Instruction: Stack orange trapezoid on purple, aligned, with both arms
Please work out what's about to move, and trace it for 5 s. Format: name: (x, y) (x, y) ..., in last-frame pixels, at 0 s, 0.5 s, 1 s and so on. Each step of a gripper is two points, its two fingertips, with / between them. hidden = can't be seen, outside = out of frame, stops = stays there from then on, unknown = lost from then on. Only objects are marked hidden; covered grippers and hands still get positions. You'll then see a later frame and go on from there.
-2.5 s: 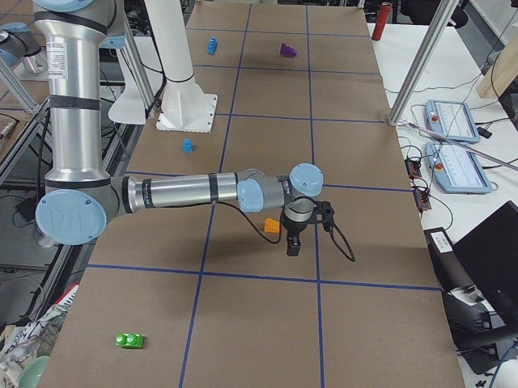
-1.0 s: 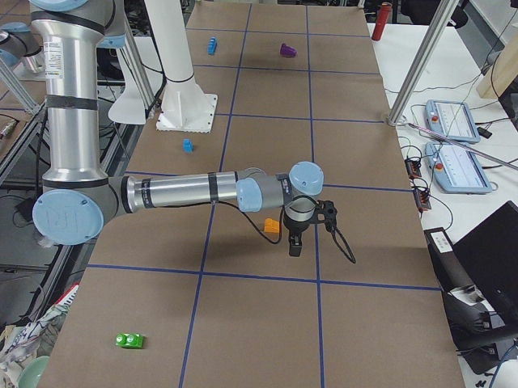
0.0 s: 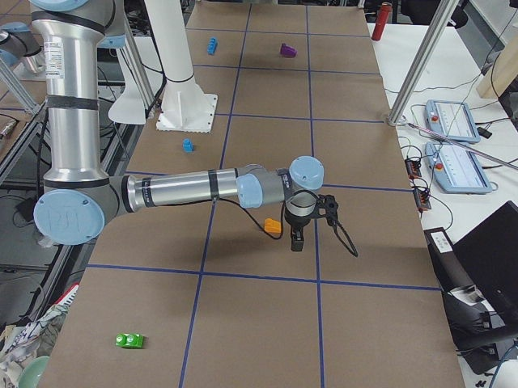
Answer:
purple trapezoid block: (288, 51) (288, 51) (288, 51) (288, 51) (288, 51) (288, 51) (289, 53) (292, 63) (291, 77) (287, 94) (283, 111)
robot's left gripper: outside/(297, 4) outside/(294, 6) (294, 15)/(290, 21) (290, 34)/(286, 40) (287, 43)/(283, 50) (286, 46)/(282, 53) (284, 49)/(282, 53) (288, 55)/(287, 57) (283, 83)/(282, 86) (277, 104)/(277, 108) (276, 111)/(276, 115)

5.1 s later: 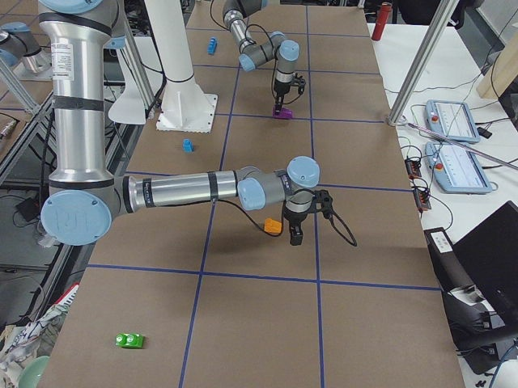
orange trapezoid block: (272, 226) (272, 226) (272, 226) (272, 226) (272, 226) (272, 226) (272, 226) (276, 213) (285, 175) (281, 142) (277, 109)
robot's left gripper: (276, 111)/(276, 115) (276, 111)/(275, 116) (277, 107)/(277, 116) (288, 95)/(288, 105) (290, 90)/(290, 100) (289, 90)/(290, 99) (289, 89)/(290, 99) (289, 89)/(290, 99) (290, 77)/(289, 86) (291, 61)/(288, 69) (292, 53)/(289, 62)
robot's right gripper: (289, 218)/(293, 242) (288, 219)/(292, 242) (288, 219)/(292, 242) (284, 212)/(284, 233) (279, 216)/(278, 236) (277, 218)/(277, 238) (273, 221)/(273, 237) (273, 219)/(274, 227) (286, 174)/(286, 181) (282, 121)/(282, 127) (276, 105)/(276, 110)

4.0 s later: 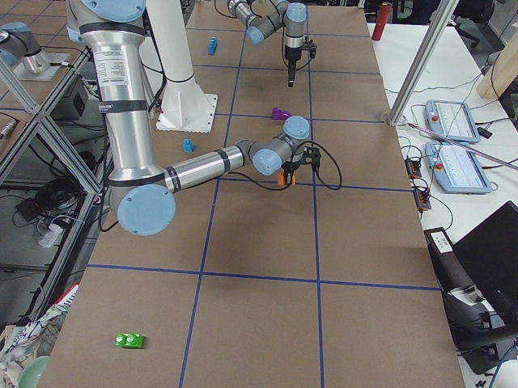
orange trapezoid block: (286, 178) (282, 145) (278, 111) stops
robot's left gripper: (290, 78)/(289, 88) (290, 62)/(288, 71) (292, 53)/(289, 62) (292, 52)/(289, 61) (292, 52)/(289, 61) (292, 52)/(289, 61) (292, 52)/(289, 61) (292, 51)/(289, 60) (292, 51)/(289, 60) (292, 51)/(289, 60) (295, 41)/(291, 50)
robot's right gripper: (286, 178)/(286, 185) (282, 124)/(282, 130) (277, 105)/(277, 110) (276, 106)/(276, 111) (276, 107)/(276, 112) (276, 107)/(276, 112) (277, 107)/(277, 112) (275, 109)/(275, 114) (275, 109)/(275, 115) (277, 101)/(277, 113) (285, 109)/(284, 124)

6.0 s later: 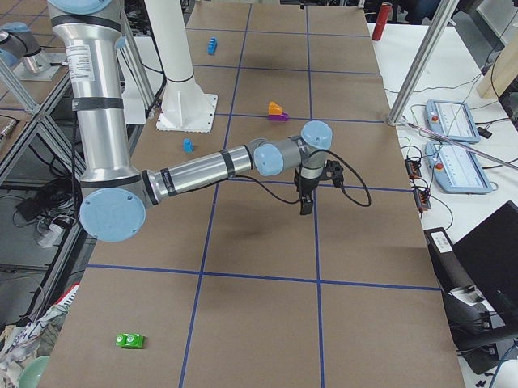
robot's right gripper: (299, 201)/(303, 224) (297, 231)/(301, 257) (296, 236)/(300, 262) stops

